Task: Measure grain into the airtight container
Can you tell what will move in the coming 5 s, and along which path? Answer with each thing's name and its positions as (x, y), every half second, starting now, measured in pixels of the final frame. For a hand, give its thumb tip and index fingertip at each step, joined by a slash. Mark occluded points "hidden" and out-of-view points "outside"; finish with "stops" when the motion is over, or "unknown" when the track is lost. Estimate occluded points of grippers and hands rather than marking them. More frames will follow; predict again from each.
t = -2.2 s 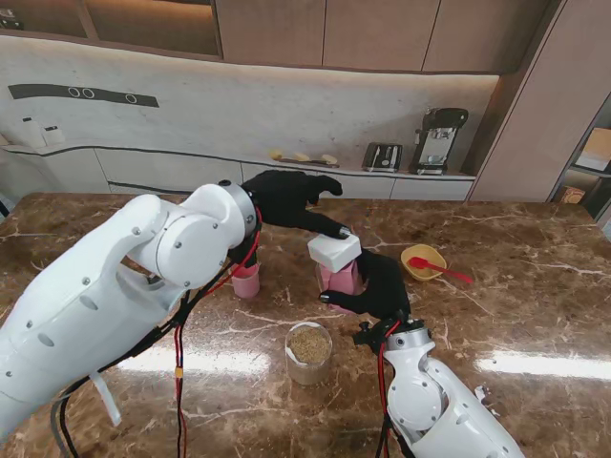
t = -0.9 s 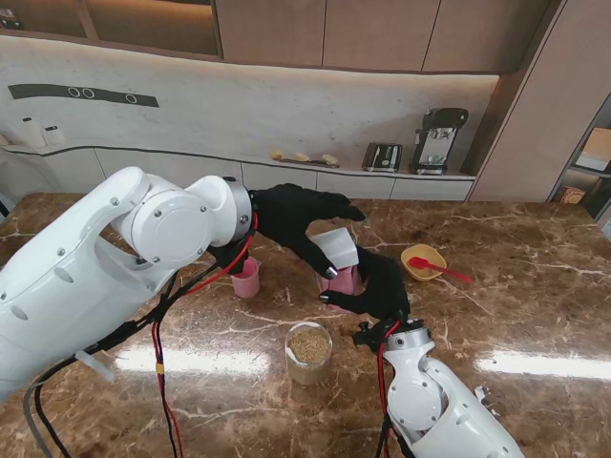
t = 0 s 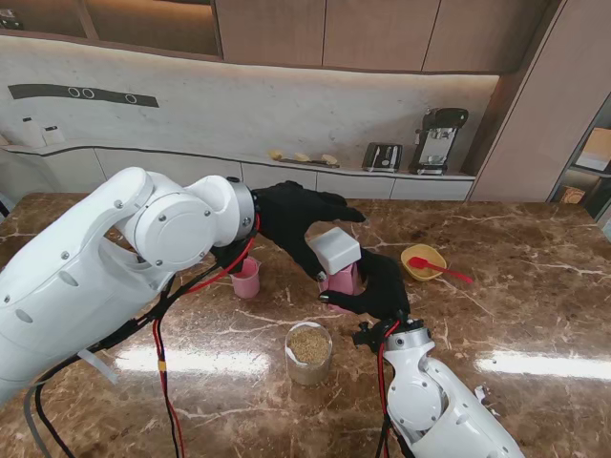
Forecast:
left black-gloved robot hand: (323, 277)/(364, 219) (346, 273)/(335, 227) (331, 271)/(344, 225) (335, 273)/(342, 223) (336, 273)/(334, 233) (323, 275)/(345, 235) (318, 273)/(349, 233) (329, 276)/(368, 238) (333, 283)/(367, 257) (330, 282)/(360, 261) (327, 277)/(352, 255)

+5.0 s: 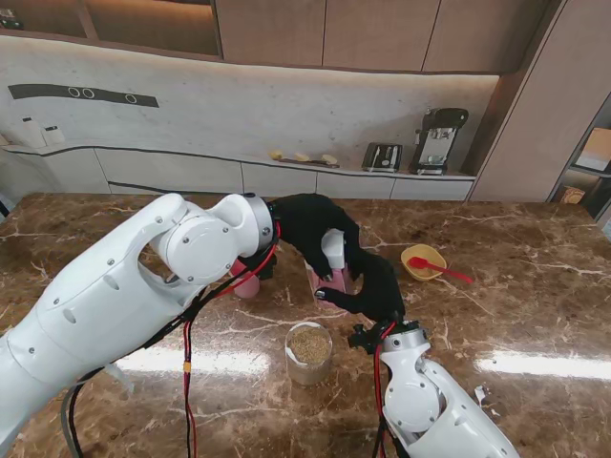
white square lid: (327, 248) (314, 241) (270, 218) (198, 202) (160, 227) (154, 243) (156, 256) (157, 266) (151, 267) (148, 266) (146, 266)
square container with pink contents: (329, 280) (317, 272) (272, 249) (201, 231) (165, 253) (160, 266) (162, 276) (163, 284) (160, 286) (157, 287) (156, 288)
left black-gloved robot hand: (327, 278)/(352, 256) (318, 270)/(340, 250) (276, 246)/(294, 227) (206, 229)/(220, 210) (172, 250)/(182, 231) (168, 262)/(173, 243) (170, 275)/(175, 256) (170, 283)/(174, 264) (166, 283)/(171, 261) (178, 281)/(175, 242) (203, 258)/(197, 207)
right black-gloved robot hand: (317, 294)/(344, 249) (322, 287)/(334, 242) (328, 282)/(333, 239) (329, 281)/(332, 239) (329, 281)/(333, 239) (329, 281)/(332, 240) (328, 282)/(331, 241) (328, 282)/(330, 241) (328, 281)/(330, 241) (329, 281)/(331, 242) (332, 285)/(334, 244)

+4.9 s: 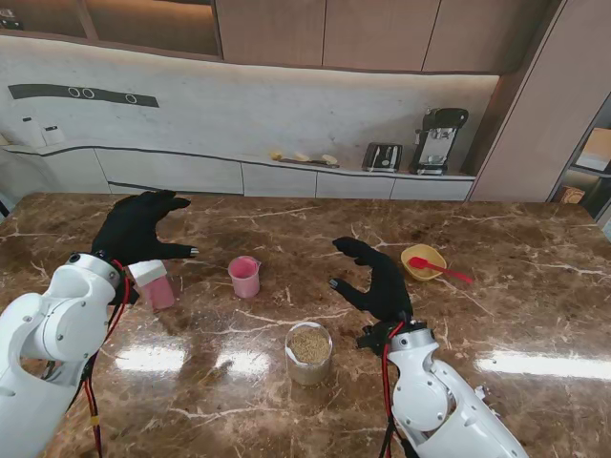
left black-gloved robot hand: (197, 252)/(189, 202) (245, 297)/(248, 238) (276, 341)/(289, 275) (282, 372)/(296, 296) (287, 381)/(296, 310) (300, 379)/(313, 313) (304, 378)/(314, 312) (306, 377)/(313, 312) stops
right black-gloved robot hand: (330, 282)/(333, 242) (340, 297)/(341, 257) (347, 310)/(347, 269) (354, 319)/(354, 275) (353, 320)/(353, 277) (356, 322)/(356, 279) (359, 326)/(360, 285) (365, 336)/(365, 291) (374, 354)/(372, 299) (384, 372)/(379, 306) (390, 364)/(374, 309)

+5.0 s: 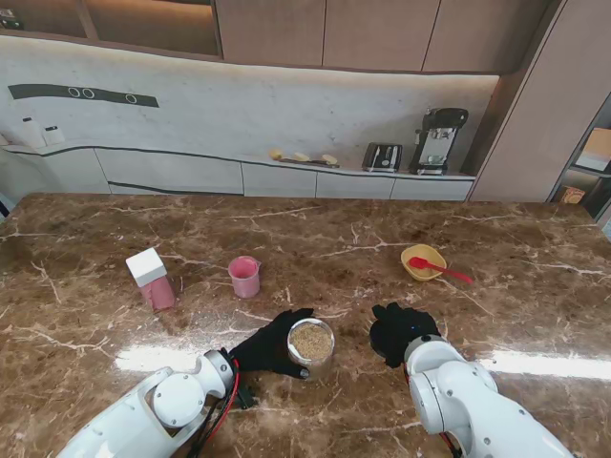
black round lid: (391, 338) (388, 333) (385, 332) (384, 334) (382, 335) (379, 337) (377, 341) (361, 333) (337, 329) (321, 333) (314, 336)
right black-gloved robot hand: (390, 364)/(374, 309) (385, 361)/(374, 306) (384, 359)/(372, 306) (382, 362)/(370, 308) (380, 364)/(367, 309) (377, 364)/(364, 310) (375, 367)/(365, 312) (361, 360)/(349, 303) (339, 356)/(322, 297) (322, 360)/(302, 304) (316, 363)/(294, 307)

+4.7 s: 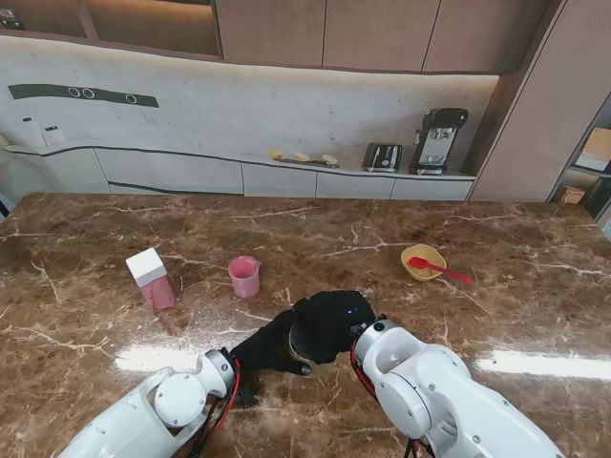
right black-gloved robot hand: (317, 362)/(296, 306) (315, 364)/(293, 308) (315, 364)/(293, 308) (315, 365)/(293, 309) (315, 366)/(293, 310) (316, 367)/(294, 311) (316, 368)/(294, 312) (315, 368)/(295, 314) (311, 366)/(298, 313) (306, 367)/(296, 309) (306, 368)/(293, 308)

